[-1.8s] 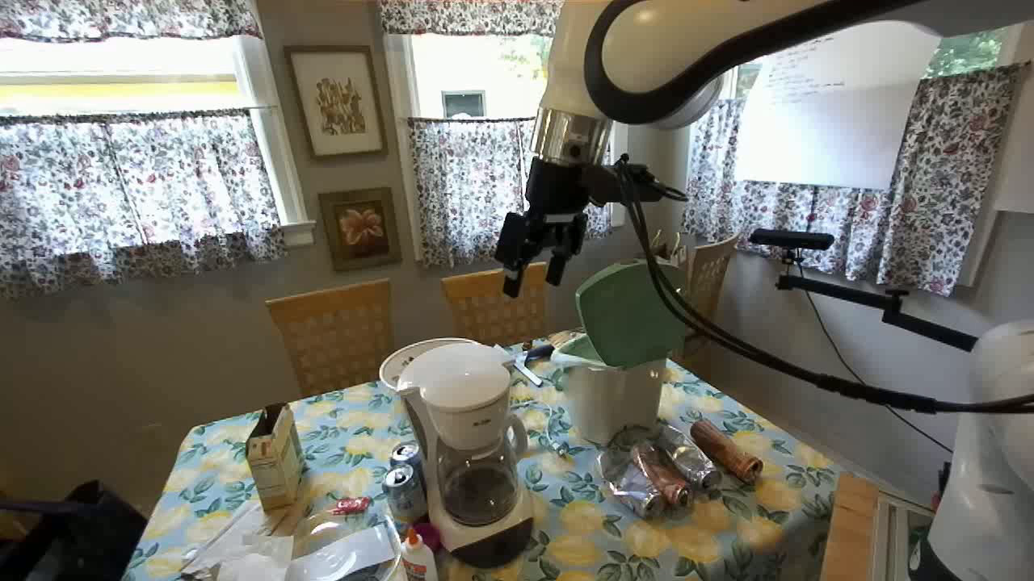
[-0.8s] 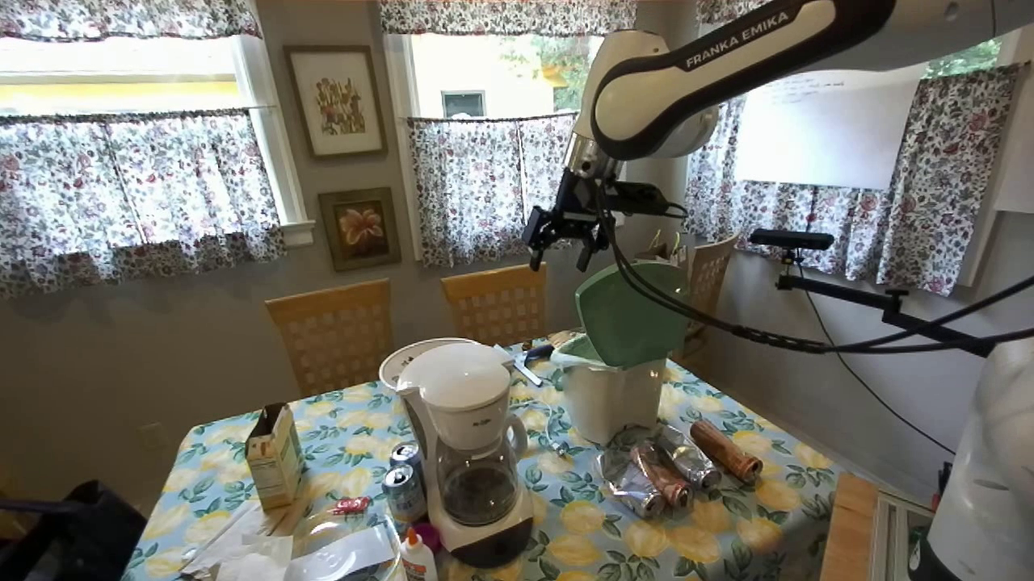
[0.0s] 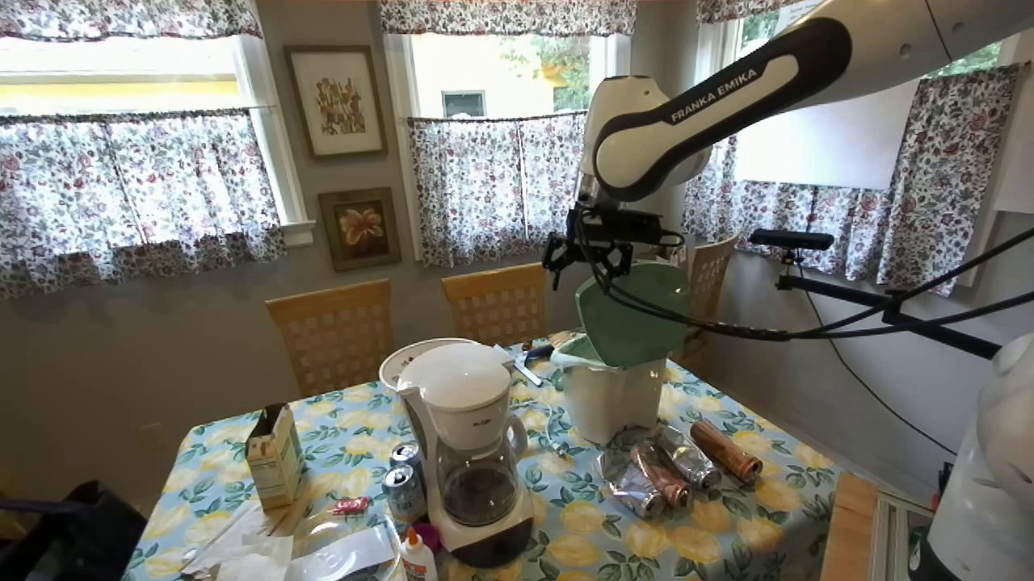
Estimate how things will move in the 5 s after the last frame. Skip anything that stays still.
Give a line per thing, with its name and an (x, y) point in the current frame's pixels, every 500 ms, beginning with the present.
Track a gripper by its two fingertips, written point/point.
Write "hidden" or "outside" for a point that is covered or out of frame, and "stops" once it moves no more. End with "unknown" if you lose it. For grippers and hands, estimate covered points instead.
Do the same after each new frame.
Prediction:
gripper: (604, 291)/(558, 288) (605, 292)/(558, 289) (613, 306)/(566, 306) (606, 317)/(561, 318) (605, 318)/(560, 319) (605, 317)/(559, 318) (604, 318)/(559, 319) (595, 367)/(546, 370) (623, 418)/(571, 424) (630, 409)/(583, 418) (629, 416)/(586, 422)

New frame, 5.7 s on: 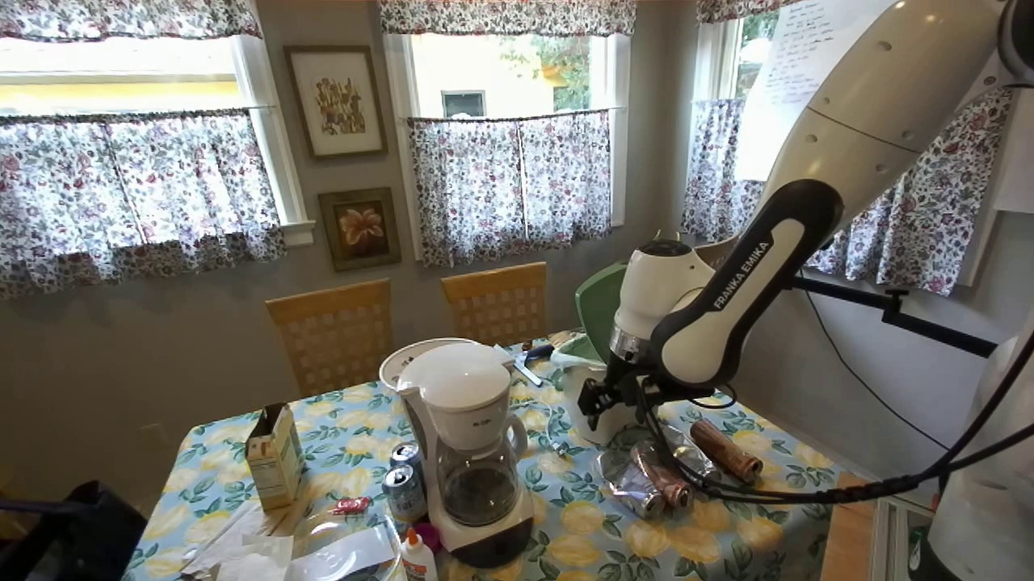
gripper: (636, 420)/(593, 426) (643, 431)/(602, 443) (642, 447)/(603, 462) (640, 457)/(603, 476) (649, 463)/(613, 486) (653, 468)/(617, 491) (672, 479)/(635, 503) stops

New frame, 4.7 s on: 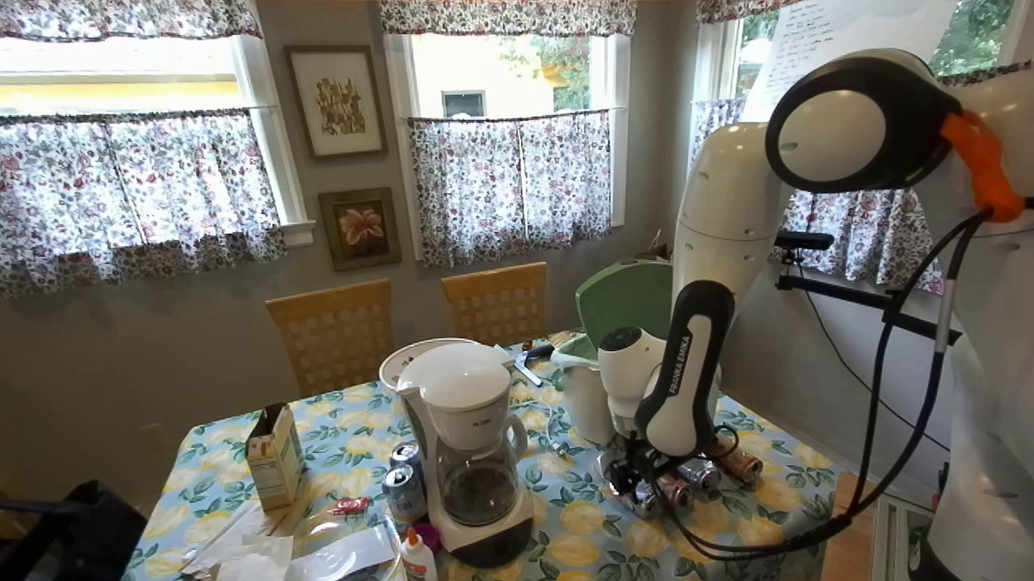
gripper: (671, 477)/(635, 499) (668, 476)/(632, 498) (666, 476)/(631, 498) (665, 479)/(630, 502) (662, 486)/(635, 504) (656, 486)/(636, 499) (649, 484)/(631, 495) (645, 482)/(629, 492) (650, 476)/(618, 497) (657, 477)/(623, 501) (657, 485)/(635, 502)

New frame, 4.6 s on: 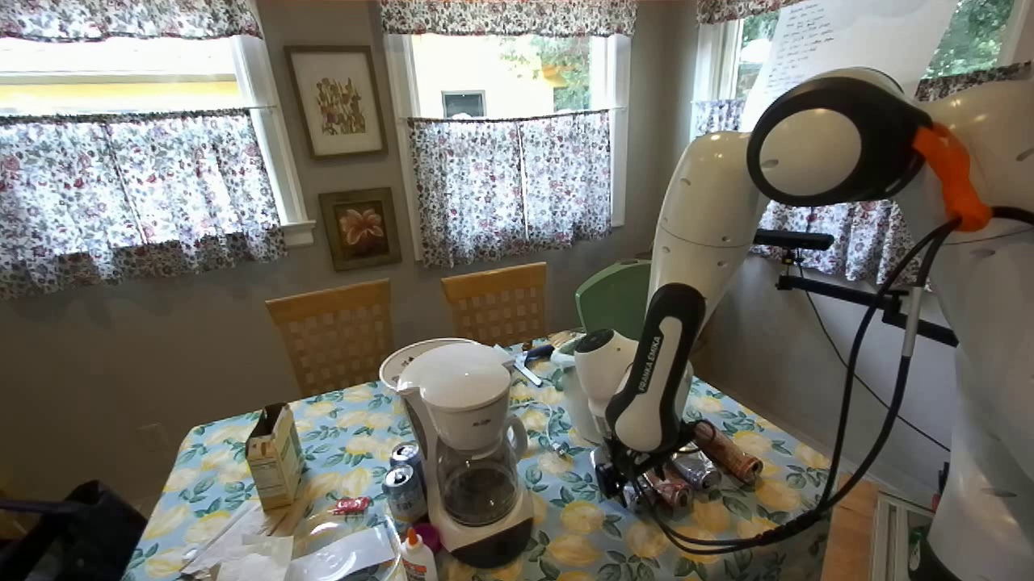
crushed silver can: (624, 481) (624, 478) (614, 478) (598, 479) (601, 479) (603, 479) (604, 479) (604, 479) (602, 477) (599, 477) (590, 479)
gripper: (659, 477)/(624, 502) (656, 485)/(635, 500) (647, 483)/(627, 498) (616, 478)/(616, 479) (627, 469)/(617, 477) (638, 453)/(615, 475) (636, 456)/(608, 483) (635, 467)/(611, 496) (635, 473)/(617, 498) (627, 474)/(614, 491) (614, 483)/(600, 499)

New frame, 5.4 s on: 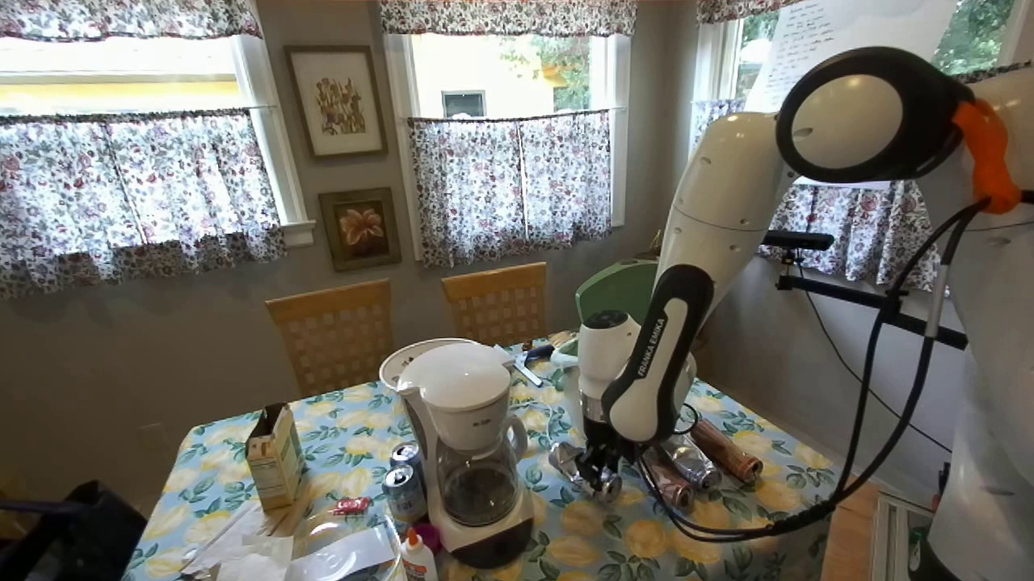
crushed silver can: (585, 471) (583, 455) (591, 436) (598, 416) (603, 388) (594, 357) (584, 326) (575, 295) (582, 267) (593, 250) (603, 235)
gripper: (611, 471)/(596, 486) (611, 454)/(594, 470) (616, 438)/(599, 454) (628, 414)/(611, 431) (633, 385)/(615, 402) (624, 357)/(605, 373) (613, 329)/(593, 344) (605, 299)/(584, 312) (610, 273)/(587, 283) (624, 250)/(600, 257) (628, 241)/(605, 246)

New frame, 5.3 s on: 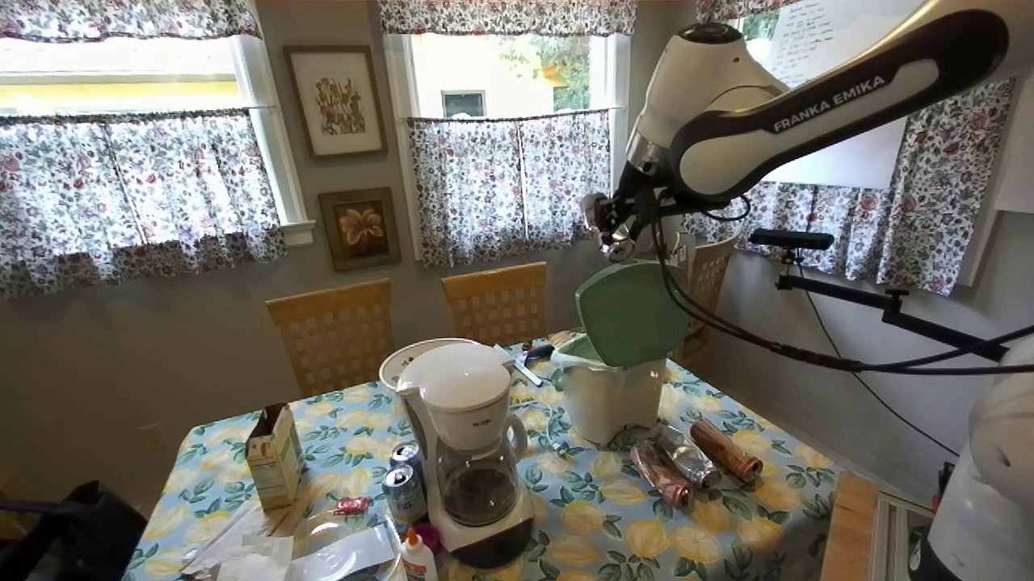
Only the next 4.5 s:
crushed silver can: (609, 228) (616, 224) (617, 224) (622, 221) (629, 215) (622, 217) (620, 218) (620, 223) (618, 228) (614, 231)
gripper: (631, 237)/(607, 241) (637, 234)/(613, 236) (638, 234)/(614, 236) (644, 229)/(620, 230) (646, 225)/(622, 225) (635, 225)/(612, 225) (634, 227)/(612, 228) (634, 233)/(612, 233) (631, 238)/(609, 238) (628, 241)/(606, 241)

